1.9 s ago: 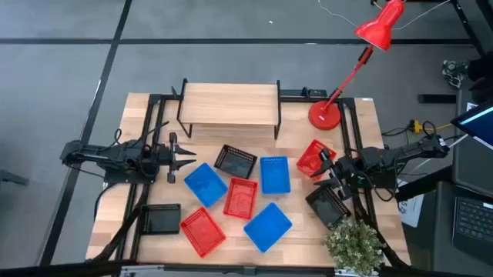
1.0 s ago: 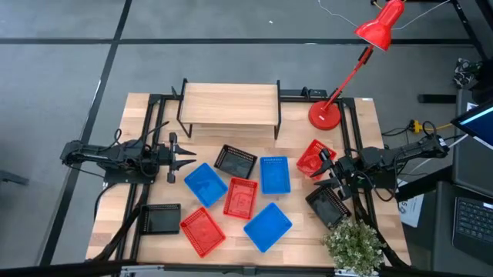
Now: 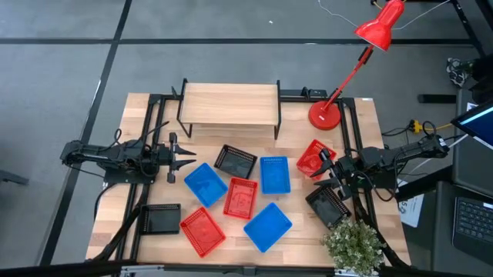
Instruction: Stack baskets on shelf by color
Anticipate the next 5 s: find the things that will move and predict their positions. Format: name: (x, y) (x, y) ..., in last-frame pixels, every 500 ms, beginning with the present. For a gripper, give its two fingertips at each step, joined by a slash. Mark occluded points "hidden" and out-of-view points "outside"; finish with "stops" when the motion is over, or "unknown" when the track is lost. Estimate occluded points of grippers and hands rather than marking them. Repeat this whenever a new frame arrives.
red plastic basket: (316, 159) (316, 159) (316, 159) (316, 159) (316, 158) (317, 157) (317, 155) (317, 155) (316, 155) (295, 127) (271, 91)
robot's left gripper: (196, 155)/(196, 160) (196, 155)/(196, 160) (195, 155)/(195, 160) (187, 143)/(187, 148) stops
robot's right gripper: (314, 184)/(311, 177) (314, 184)/(311, 177) (314, 184)/(311, 177) (329, 170)/(325, 162) (301, 166)/(302, 160) (305, 180)/(308, 174) (302, 178)/(305, 173) (311, 173)/(315, 168) (310, 173)/(313, 171) (289, 144)/(289, 144) (268, 104)/(268, 104)

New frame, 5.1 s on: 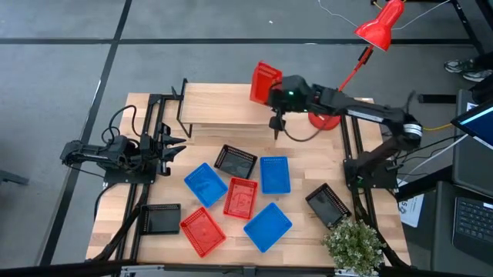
red plastic basket: (266, 84) (265, 95) (264, 101) stops
blue plastic basket: (206, 185) (206, 185) (206, 185) (206, 185) (206, 185) (206, 185) (206, 184) (204, 185) (193, 189) (193, 188) (192, 181)
robot's left gripper: (185, 140)/(185, 146) (185, 140)/(185, 146) (186, 141)/(186, 146) (186, 141)/(186, 146) (186, 141)/(186, 146) (199, 156)/(198, 160) (216, 188)/(216, 192) (221, 199)/(223, 203) (221, 193)/(223, 197) (210, 192)/(213, 195) (210, 193)/(214, 196)
robot's right gripper: (265, 105)/(265, 105) (265, 114)/(265, 114) (266, 119)/(266, 116) (260, 118)/(261, 114) (268, 158)/(267, 154) (289, 193)/(289, 189) (304, 177)/(304, 173) (309, 160)/(309, 156) stops

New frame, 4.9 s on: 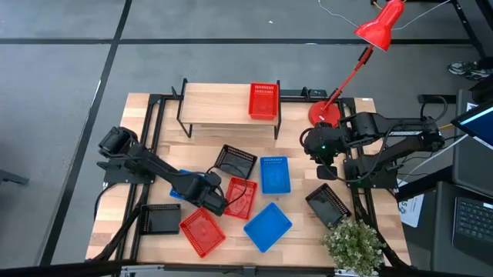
blue plastic basket: (192, 187) (190, 156) (189, 126) (189, 102) (192, 101) (196, 101) stops
robot's left gripper: (210, 192)/(213, 195) (209, 194)/(210, 194) (202, 150)/(202, 150) (191, 117)/(191, 117) (197, 114)/(197, 114) (198, 116)/(198, 116) (198, 108)/(198, 112) (191, 111)/(191, 114) (178, 129)/(179, 132) (170, 125)/(171, 128) (170, 125)/(171, 128)
robot's right gripper: (311, 160)/(311, 155) (310, 160)/(310, 155) (300, 159)/(300, 154) (290, 149)/(290, 144) (286, 143)/(287, 138) (286, 143)/(287, 138) (286, 143)/(287, 138) (280, 145)/(281, 140) (255, 170)/(254, 165) stops

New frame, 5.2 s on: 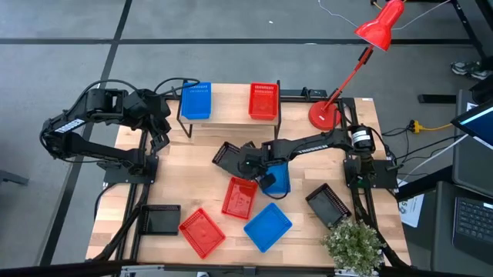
black plastic basket: (233, 161) (229, 159) (226, 147) (230, 122) (234, 98) stops
robot's left gripper: (170, 125)/(171, 128) (170, 124)/(171, 127) (169, 122)/(171, 125) (163, 117)/(165, 121) stops
robot's right gripper: (251, 170)/(249, 167) (246, 174)/(246, 174) (229, 140)/(229, 139) (233, 102)/(233, 101) (236, 113)/(236, 113) (235, 116)/(235, 114) (232, 119)/(233, 114) (228, 116)/(229, 110) (224, 96)/(226, 91) (222, 96)/(224, 91) (224, 92)/(225, 86)

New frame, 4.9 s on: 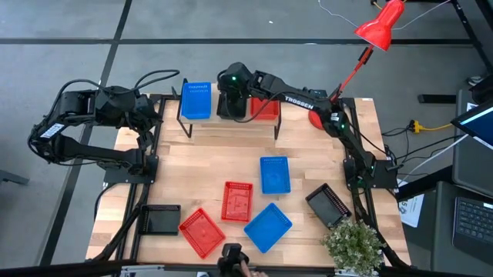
red plastic basket: (237, 202) (237, 202) (237, 202) (237, 202) (237, 202) (237, 202) (237, 202) (237, 202) (237, 202) (237, 189) (245, 163)
robot's left gripper: (163, 117)/(164, 121) (163, 117)/(164, 121) (163, 117)/(164, 121) (163, 117)/(164, 121) (165, 122)/(166, 125) (187, 158)/(187, 160) (192, 177)/(192, 180) stops
robot's right gripper: (223, 93)/(224, 87) (225, 91)/(227, 85) (222, 93)/(224, 87) (228, 93)/(231, 87) (264, 148)/(265, 142) (266, 196)/(265, 189) (238, 215)/(237, 209) (235, 222)/(235, 216) (236, 222)/(237, 217) (239, 222)/(239, 217) (239, 186)/(239, 186)

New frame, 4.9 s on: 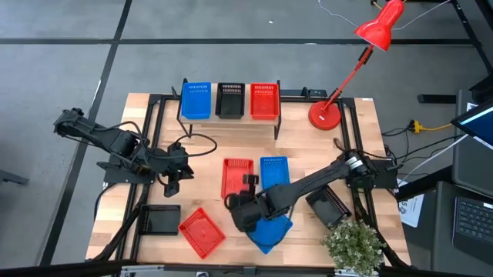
red plastic basket: (237, 178) (269, 108) (272, 82) (267, 89) (266, 94) (265, 95) (265, 101) stops
blue plastic basket: (275, 175) (275, 175) (275, 175) (275, 175) (275, 175) (275, 175) (275, 175) (275, 175) (275, 175) (260, 173) (245, 171)
robot's left gripper: (195, 174)/(194, 177) (197, 167)/(197, 171) (198, 158)/(198, 162) stops
robot's right gripper: (238, 198)/(238, 197) (273, 123)/(273, 123) (270, 97)/(270, 97) (266, 108)/(266, 108) (267, 111)/(267, 111) (266, 112)/(266, 112) (265, 114)/(266, 109) (264, 119)/(265, 113) (285, 188)/(284, 184) (272, 174)/(272, 169) (240, 177)/(239, 172)

